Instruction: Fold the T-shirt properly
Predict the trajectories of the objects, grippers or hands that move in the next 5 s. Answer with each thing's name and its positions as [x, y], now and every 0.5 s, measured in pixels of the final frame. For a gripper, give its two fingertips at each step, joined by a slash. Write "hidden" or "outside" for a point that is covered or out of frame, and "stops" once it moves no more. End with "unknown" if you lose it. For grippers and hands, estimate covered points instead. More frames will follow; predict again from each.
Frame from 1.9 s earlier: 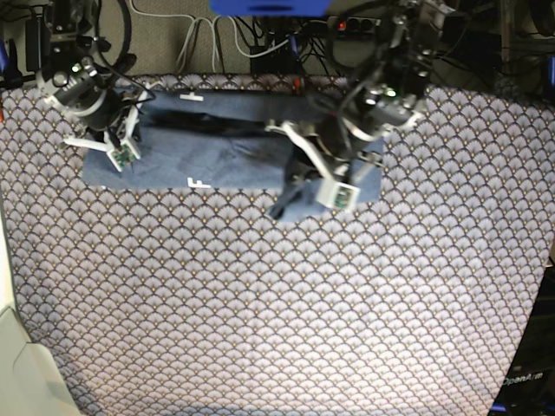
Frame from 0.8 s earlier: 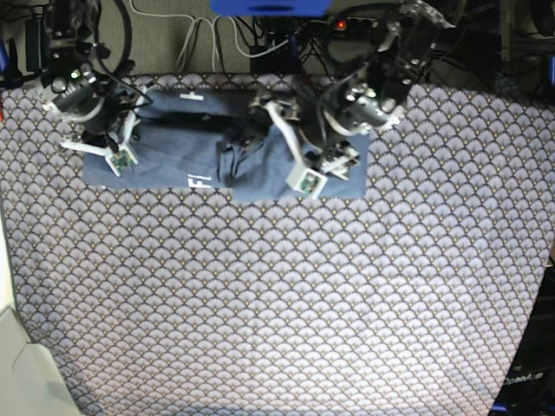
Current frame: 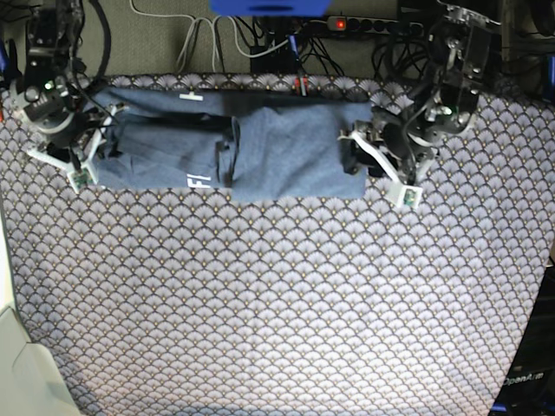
blue T-shirt with white lettering: [228, 144] [228, 144] [228, 144] [228, 144] [228, 144] [228, 144] [234, 147] [249, 148] [274, 150] [291, 152] [297, 152]
robot's left gripper: [364, 173]/[343, 169] [367, 186]/[347, 181] [368, 189]/[347, 185] [368, 191]/[347, 186] [373, 191]/[353, 186] [373, 189]/[352, 185] [372, 184]/[352, 180] [389, 187]/[368, 182] [445, 173]/[425, 173] [445, 170]/[425, 169] [443, 164]/[423, 164]
robot's right gripper: [101, 155]/[89, 161] [105, 147]/[76, 157] [109, 143]/[82, 152] [113, 142]/[86, 149] [119, 137]/[97, 141] [109, 141]/[107, 141] [106, 158]/[103, 159] [155, 153]/[153, 154] [234, 170]/[232, 172] [295, 184]/[293, 186] [352, 171]/[349, 173]

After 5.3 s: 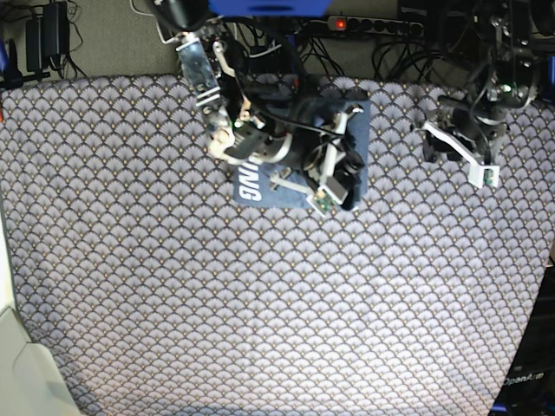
robot's left gripper: [443, 159]/[423, 159] [443, 159]/[423, 159] [443, 154]/[423, 154] [443, 152]/[423, 151] [469, 142]/[448, 141] [476, 125]/[456, 125] [475, 120]/[455, 119] [474, 132]/[454, 132] [464, 137]/[444, 136] [467, 136]/[447, 135] [440, 116]/[430, 115]
robot's right gripper: [359, 164]/[357, 166] [356, 155]/[354, 157] [352, 153]/[346, 159] [387, 148]/[366, 175] [343, 153]/[340, 157] [345, 172]/[344, 174] [365, 185]/[364, 186] [295, 180]/[294, 181] [259, 153]/[257, 154] [257, 138]/[256, 139] [234, 169]/[233, 170]

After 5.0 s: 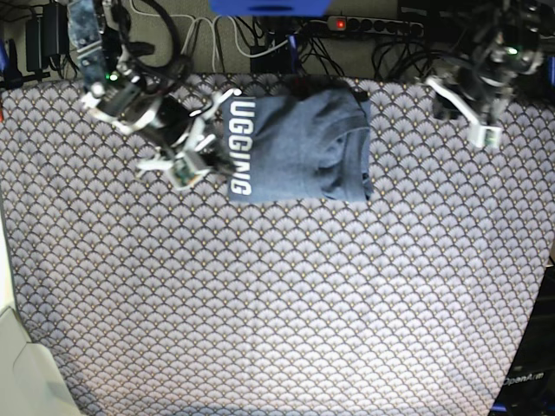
blue T-shirt with white lettering: [298, 147] [298, 147] [294, 161] [290, 174] [286, 187] [280, 194] stops
robot's left gripper: [440, 116]/[430, 115] [343, 89]/[343, 88] [332, 104]/[332, 104] [357, 149]/[357, 148] [331, 208]/[330, 208] [304, 226]/[304, 226] [321, 244]/[321, 244] [424, 185]/[424, 185] [457, 135]/[457, 135] [458, 129]/[458, 129] [457, 112]/[456, 112]
robot's right gripper: [234, 169]/[233, 170] [205, 163]/[204, 164] [196, 153]/[195, 154] [189, 157]/[187, 157] [178, 187]/[177, 188] [235, 148]/[234, 149] [217, 160]/[216, 161] [262, 189]/[261, 190] [281, 178]/[280, 179] [308, 208]/[306, 209] [316, 205]/[314, 206]

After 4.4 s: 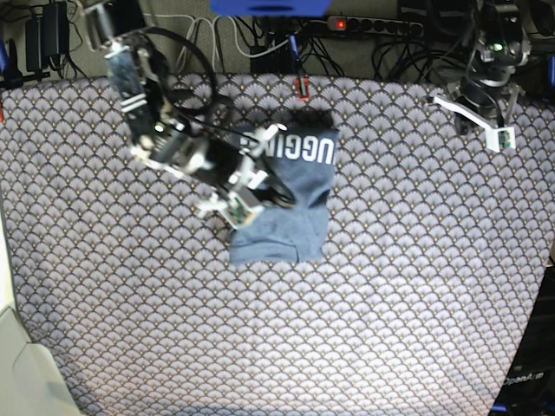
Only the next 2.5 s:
robot's left gripper: [458, 132]/[458, 132] [456, 112]/[456, 112] [464, 98]/[464, 98] [460, 89]/[460, 89] [423, 39]/[423, 39] outside
robot's right gripper: [293, 199]/[292, 200] [321, 209]/[320, 209] [309, 210]/[308, 211] [272, 161]/[271, 162] [211, 72]/[210, 73] outside

